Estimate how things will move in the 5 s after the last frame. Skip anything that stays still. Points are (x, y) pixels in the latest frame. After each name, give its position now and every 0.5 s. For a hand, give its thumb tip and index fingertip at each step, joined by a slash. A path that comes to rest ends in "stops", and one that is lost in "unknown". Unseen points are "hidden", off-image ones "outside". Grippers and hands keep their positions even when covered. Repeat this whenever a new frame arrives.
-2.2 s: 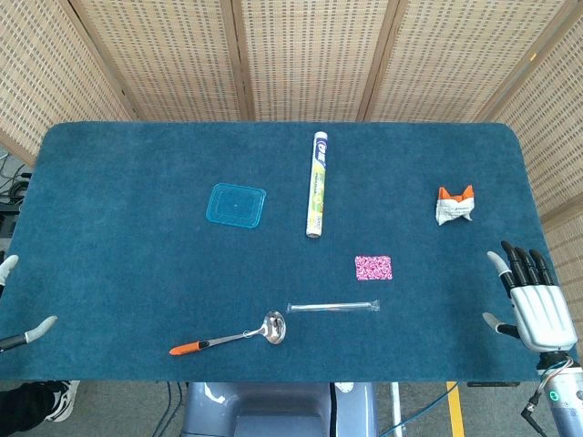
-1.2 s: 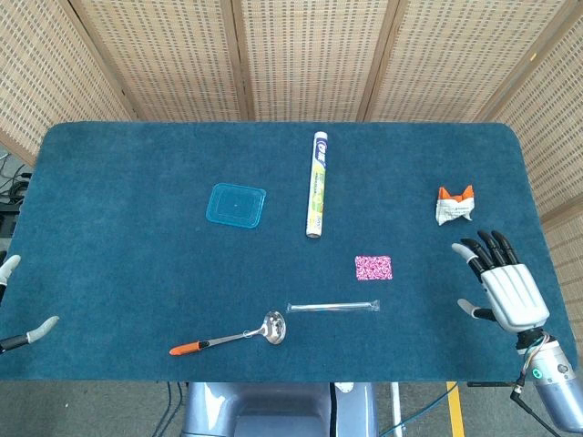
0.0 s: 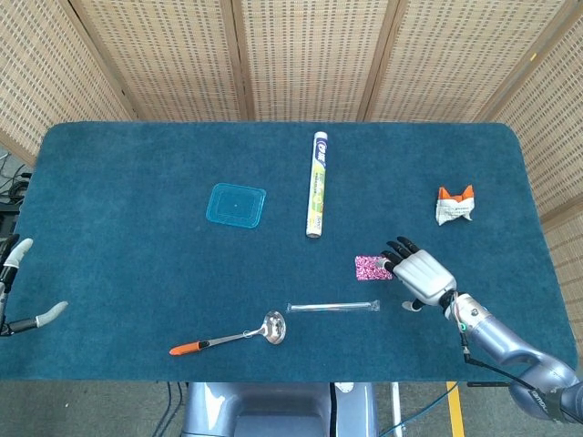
pink patterned playing card: (373, 268) (373, 268) (373, 268) (374, 268) (374, 268) (380, 268) (381, 267) (381, 266) (386, 266) (396, 265) (404, 265)
right robot hand: (403, 304)/(378, 263) (399, 304)/(372, 266) (401, 303)/(375, 267) (404, 303)/(377, 269) (406, 304)/(379, 270) (415, 303)/(388, 269) (412, 302)/(384, 269) (402, 300)/(374, 268) (408, 301)/(381, 269) (422, 302)/(395, 268) (431, 302)/(405, 268)

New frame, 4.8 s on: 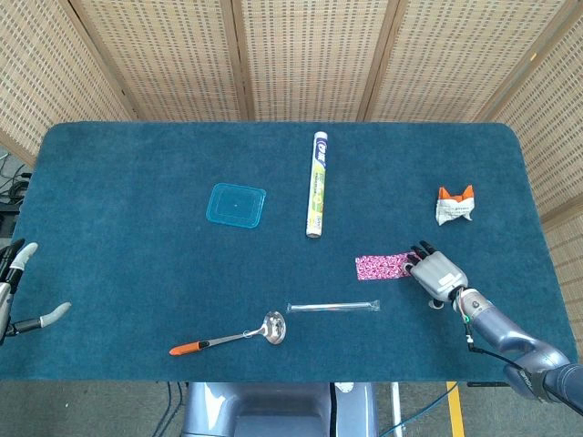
pink patterned playing card: (403, 265) (406, 264) (406, 264) (415, 263) (422, 262) stops
pink patterned playing card: (380, 267) (380, 267) (380, 267) (380, 267) (380, 267) (380, 267) (380, 267) (380, 265) (382, 257) (383, 249) (383, 247)
left robot hand: (70, 304)/(36, 244) (71, 304)/(37, 243) (68, 305)/(35, 245) (71, 303)/(36, 243) (72, 306)/(39, 245) (70, 309)/(38, 249) (81, 314)/(54, 251) (90, 316)/(66, 252) (89, 318)/(64, 253) (86, 317)/(60, 253) (83, 316)/(56, 252)
right robot hand: (430, 302)/(404, 268) (433, 301)/(406, 268) (424, 298)/(399, 265) (434, 300)/(405, 266) (442, 297)/(416, 264) (421, 301)/(394, 268) (405, 305)/(375, 272) (406, 302)/(378, 270) (407, 293)/(379, 262) (407, 283)/(378, 252) (404, 275)/(376, 243)

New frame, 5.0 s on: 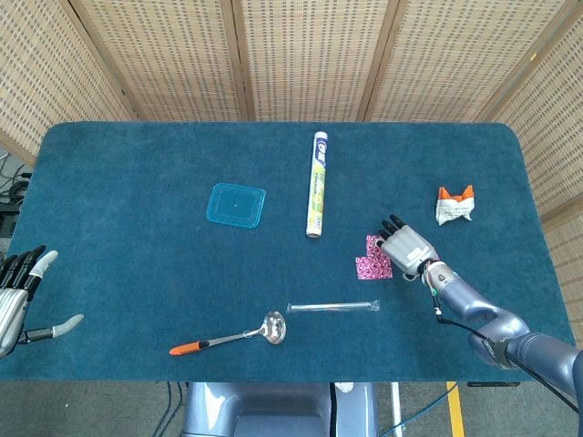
left robot hand: (83, 316)/(56, 252) (82, 315)/(56, 252) (80, 316)/(53, 253) (77, 314)/(49, 251) (73, 312)/(43, 247) (73, 311)/(42, 246) (74, 311)/(43, 247) (71, 311)/(41, 247) (70, 312)/(40, 249) (67, 312)/(36, 249) (63, 311)/(32, 249)
right robot hand: (404, 275)/(376, 243) (413, 281)/(386, 249) (413, 277)/(385, 245) (413, 272)/(388, 239) (423, 274)/(401, 239) (429, 275)/(409, 239) (423, 277)/(403, 243) (412, 278)/(392, 245) (400, 281)/(380, 248) (391, 279)/(372, 247) (387, 278)/(368, 246)

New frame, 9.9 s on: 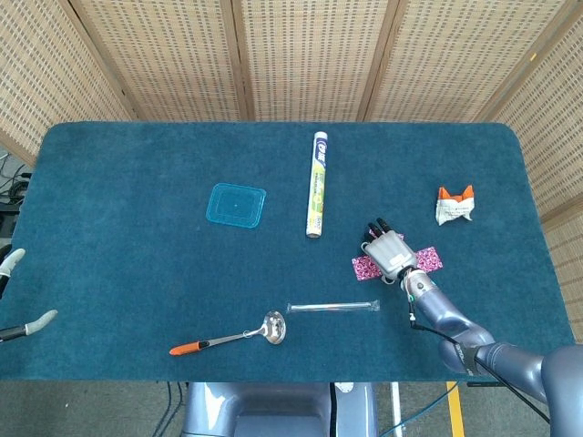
pink patterned playing card: (370, 266) (370, 266) (370, 266) (369, 266) (371, 263) (389, 260) (409, 257) (420, 258) stops
right robot hand: (382, 277)/(363, 245) (382, 277)/(362, 245) (382, 277)/(362, 245) (381, 277)/(361, 245) (383, 273)/(363, 241) (403, 270)/(383, 237) (423, 267)/(402, 235) (433, 268)/(412, 236) (438, 267)/(417, 235) (437, 267)/(415, 234) (424, 268)/(402, 236)

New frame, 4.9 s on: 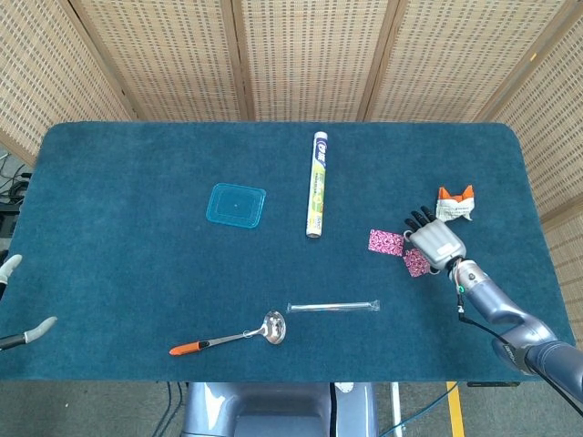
right robot hand: (426, 267)/(404, 235) (416, 272)/(392, 241) (412, 277)/(387, 246) (414, 281)/(390, 250) (414, 278)/(390, 248) (415, 278)/(392, 247) (415, 280)/(391, 249) (413, 275)/(389, 245) (408, 268)/(385, 239) (393, 259)/(369, 229) (391, 250)/(368, 219)

